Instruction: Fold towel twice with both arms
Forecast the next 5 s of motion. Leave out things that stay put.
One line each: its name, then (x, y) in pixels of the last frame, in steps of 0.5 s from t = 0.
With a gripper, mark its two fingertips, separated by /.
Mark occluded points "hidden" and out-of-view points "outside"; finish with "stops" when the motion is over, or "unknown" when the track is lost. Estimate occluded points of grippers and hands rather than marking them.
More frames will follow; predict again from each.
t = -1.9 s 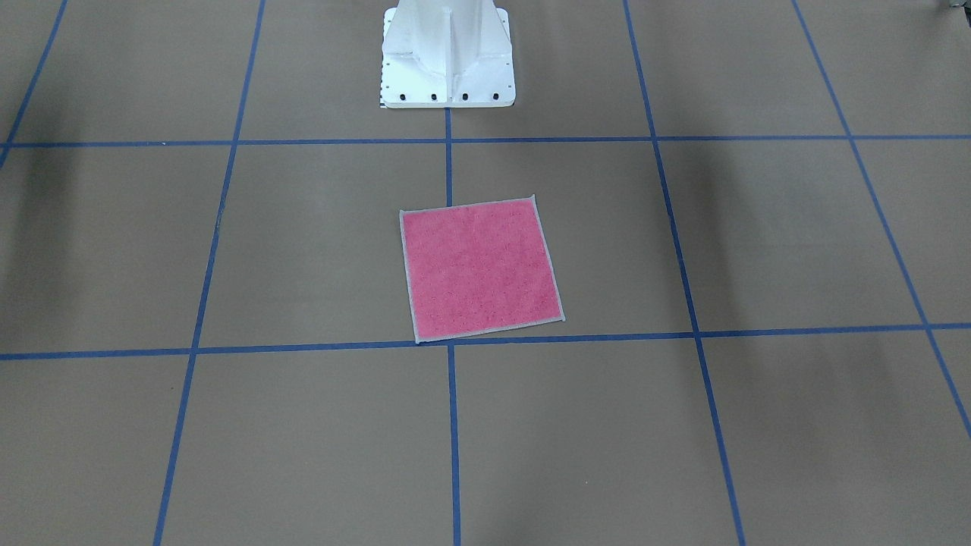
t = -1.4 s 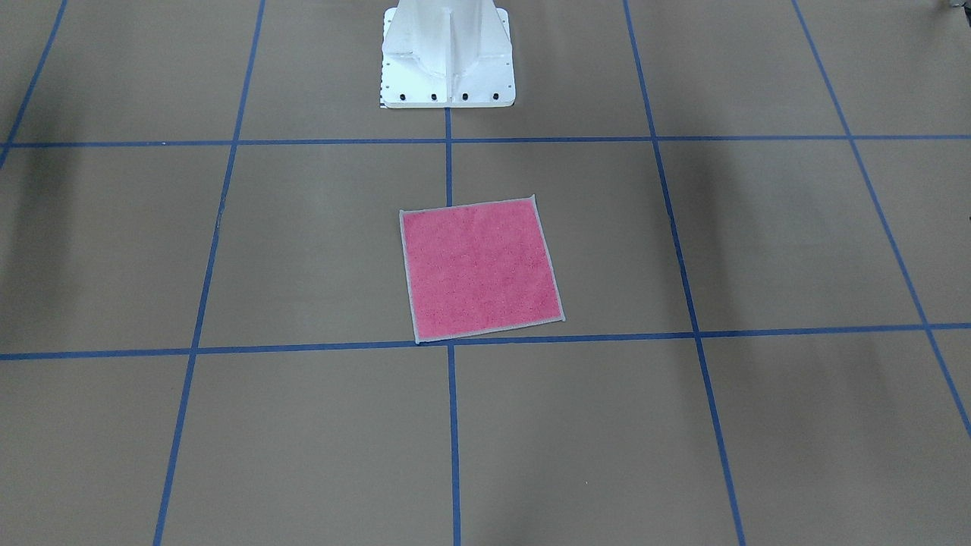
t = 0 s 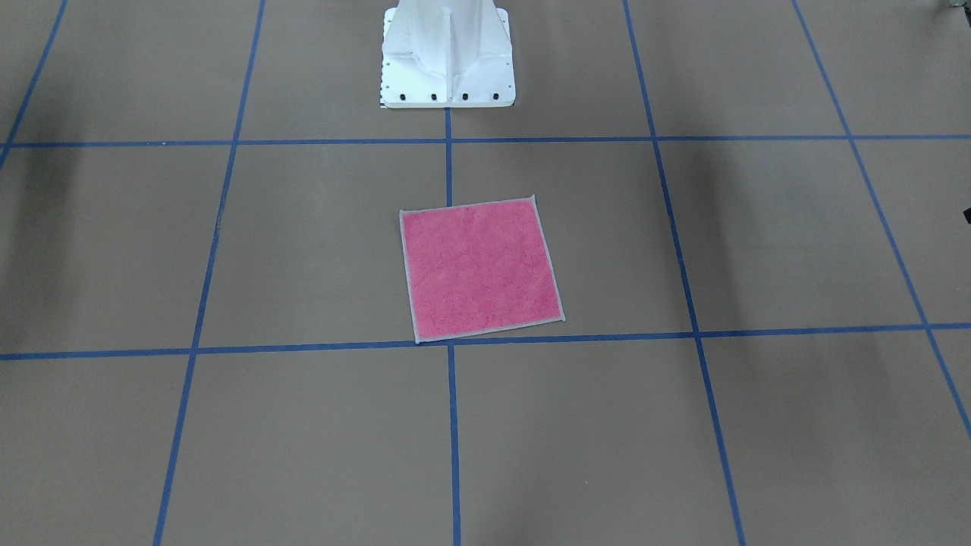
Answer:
robot's left gripper: outside/(967, 220) outside/(968, 220) outside/(965, 222) outside/(955, 224) outside/(945, 227) outside/(938, 228) stops
robot's right gripper: outside outside outside (106, 234)/(55, 241) (270, 241)/(225, 238) (394, 215)/(353, 209) (425, 204)/(385, 196) (425, 205)/(389, 196) (426, 210)/(393, 202) (420, 212)/(401, 207) (419, 214)/(400, 209)

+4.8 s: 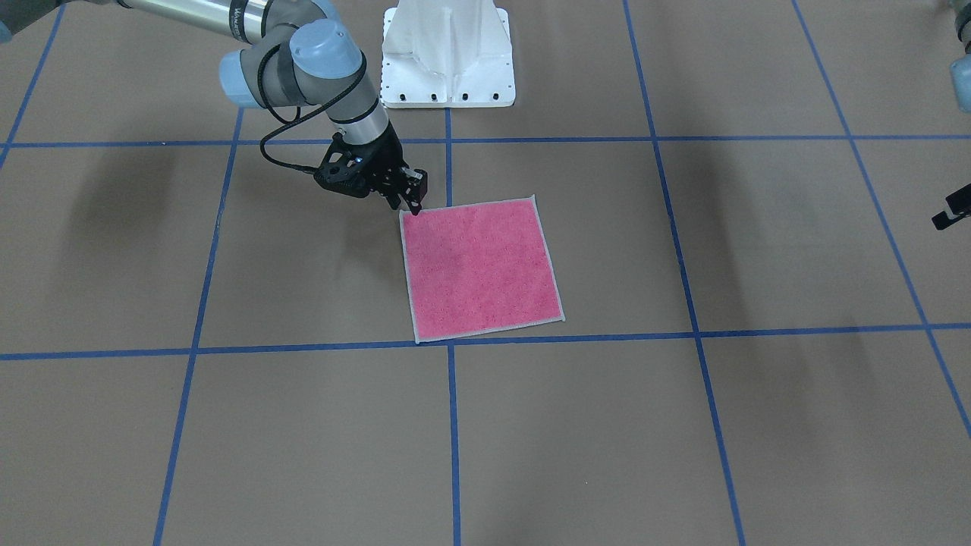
pink and grey towel: (479, 268) (479, 268) (479, 268) (472, 263) (465, 258) (458, 248) (454, 243) (453, 242) (451, 240) stops
robot's left gripper: outside/(936, 226) outside/(936, 226) outside/(936, 226) outside/(930, 232) (864, 246)/(823, 254) (710, 224)/(670, 237) (584, 199)/(548, 216) (541, 181)/(515, 193) (530, 171)/(504, 181) (524, 169)/(500, 178) (518, 174)/(496, 182)
robot's right gripper: (420, 213)/(400, 208) (416, 215)/(401, 211) (410, 214)/(405, 212) (405, 210)/(405, 210) (393, 195)/(393, 195) (394, 177)/(394, 177) (391, 174)/(391, 174) (390, 174)/(390, 174) (386, 172)/(386, 172) stops

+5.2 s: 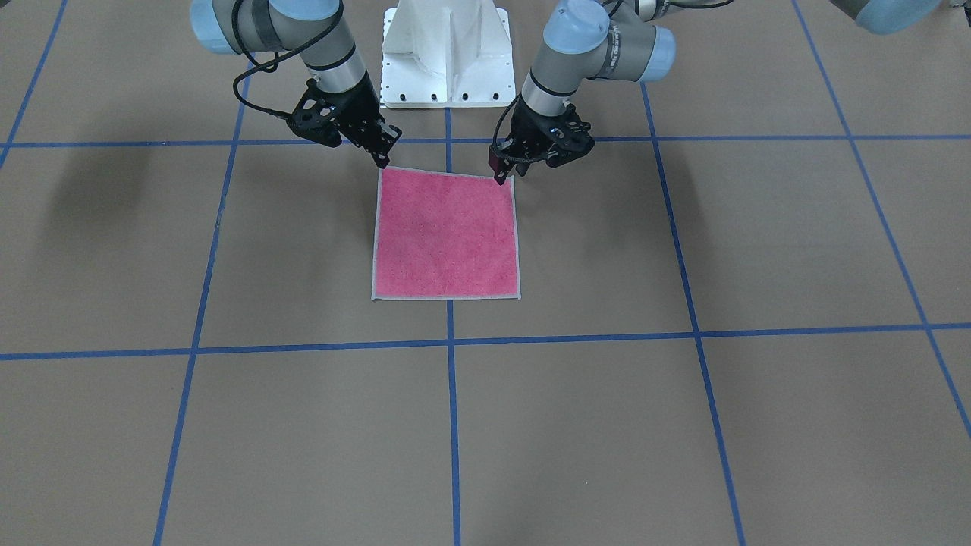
pink and grey towel: (446, 234) (446, 234) (446, 233) (444, 232) (443, 231) (442, 232) (442, 237) (442, 252) (442, 257) stops
robot's left gripper: (517, 175)/(497, 183) (513, 176)/(500, 181) (510, 176)/(503, 179) (505, 175)/(505, 175) (495, 166)/(495, 166) (496, 168)/(496, 168) (504, 194)/(504, 194) (497, 226)/(497, 226) (516, 252)/(516, 252) (512, 260)/(512, 260) (504, 273)/(504, 273)
robot's right gripper: (386, 166)/(386, 166) (387, 166)/(387, 166) (386, 166)/(386, 166) (383, 166)/(383, 166) (380, 164)/(380, 164) (379, 163)/(379, 163) (372, 176)/(372, 176) (373, 212)/(373, 212) (376, 239)/(376, 239) (376, 255)/(376, 255) (374, 261)/(374, 261)

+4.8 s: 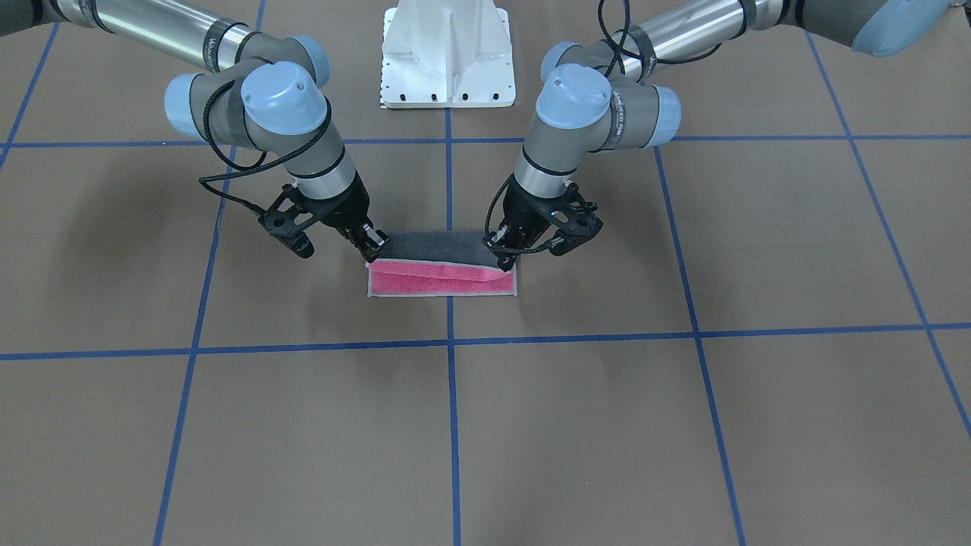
pink and grey towel: (442, 264) (442, 265) (442, 267) (442, 267) (442, 267) (442, 267) (442, 267) (442, 266) (443, 266) (443, 260) (443, 243)
robot's left gripper: (503, 269)/(503, 269) (506, 276)/(506, 276) (514, 277)/(505, 282) (531, 266)/(493, 287) stops
robot's right gripper: (374, 260)/(374, 260) (376, 264)/(376, 264) (376, 268)/(376, 268) (386, 278)/(370, 266) (393, 269)/(361, 240) (392, 254)/(374, 222) (391, 250)/(379, 227) (389, 250)/(378, 229) (385, 243)/(382, 236) (387, 234)/(386, 233) (393, 203)/(393, 202)

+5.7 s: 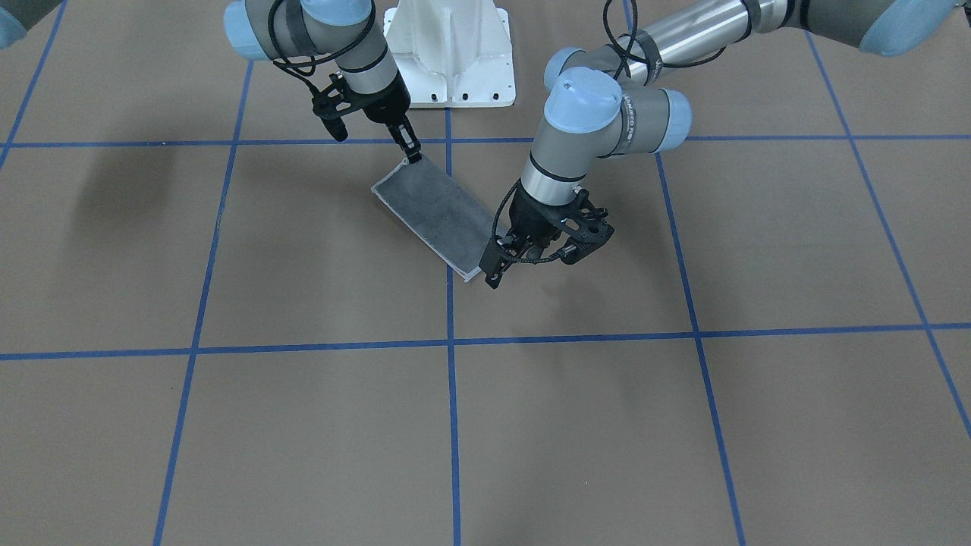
pink and grey towel: (443, 217) (443, 216) (444, 216) (445, 215) (443, 216) (442, 216) (443, 223) (448, 244) (453, 266) stops
robot's left gripper: (529, 263)/(491, 285) (526, 252)/(488, 273) (522, 242)/(493, 257) (514, 235)/(490, 248) (510, 237)/(497, 244) (502, 240)/(501, 240) (498, 250)/(497, 250) (487, 282)/(486, 283) (475, 321)/(472, 322) (485, 335)/(466, 343) (499, 293)/(463, 311)
robot's right gripper: (418, 161)/(417, 161) (427, 163)/(415, 144) (411, 191)/(392, 159) (405, 203)/(387, 171) (406, 205)/(387, 172) (406, 204)/(387, 172) (403, 207)/(385, 174) (395, 214)/(377, 180) (388, 218)/(371, 184) (385, 221)/(368, 186) (378, 230)/(362, 195)

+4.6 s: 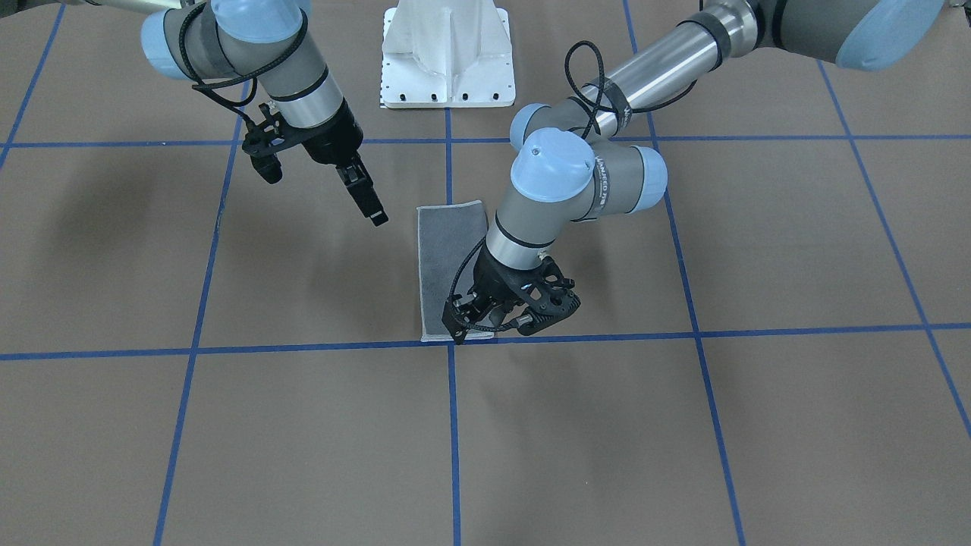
pink and grey towel: (457, 271) (457, 271) (457, 271) (457, 271) (457, 271) (456, 271) (456, 270) (455, 269) (456, 287) (456, 307) (457, 323)
robot's left gripper: (489, 328)/(460, 341) (506, 273)/(473, 292) (511, 215)/(488, 231) (495, 195)/(476, 206) (489, 198)/(473, 207) (481, 204)/(474, 208) (475, 204)/(475, 204) (469, 195)/(469, 195) (467, 214)/(467, 214) (464, 281)/(464, 281) (450, 336)/(450, 336)
robot's right gripper: (384, 223)/(367, 188) (375, 234)/(358, 199) (359, 246)/(336, 214) (349, 247)/(320, 219) (347, 249)/(317, 221) (346, 250)/(317, 222) (346, 250)/(317, 222) (344, 252)/(315, 224) (329, 260)/(300, 231) (310, 272)/(281, 242) (303, 278)/(274, 248)

